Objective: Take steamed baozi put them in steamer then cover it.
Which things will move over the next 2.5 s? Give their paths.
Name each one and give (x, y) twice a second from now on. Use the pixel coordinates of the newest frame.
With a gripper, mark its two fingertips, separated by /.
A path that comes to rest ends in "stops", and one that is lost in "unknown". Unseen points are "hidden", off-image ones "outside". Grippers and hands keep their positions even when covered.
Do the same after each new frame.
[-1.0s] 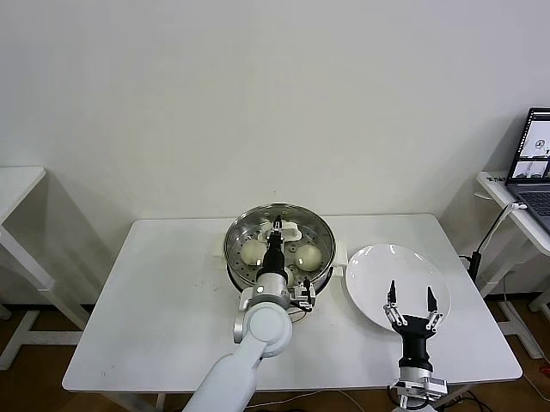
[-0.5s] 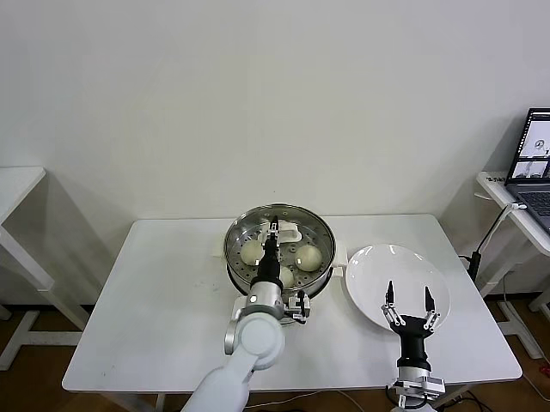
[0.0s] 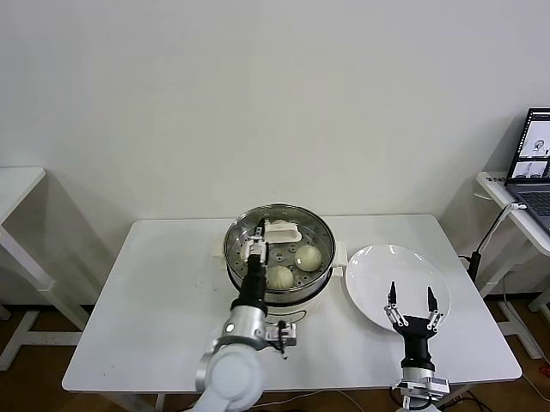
robot's left gripper: (263, 220)/(267, 244) (170, 228)/(204, 248) (126, 255)/(169, 267) (122, 268)/(166, 277) (123, 272)/(167, 281) (124, 273)/(169, 281)
robot's right gripper: (432, 290)/(396, 284) (438, 278)/(401, 272) (434, 267)/(396, 263) (430, 263)/(391, 260) (426, 264)/(387, 262) (424, 264)/(385, 262)

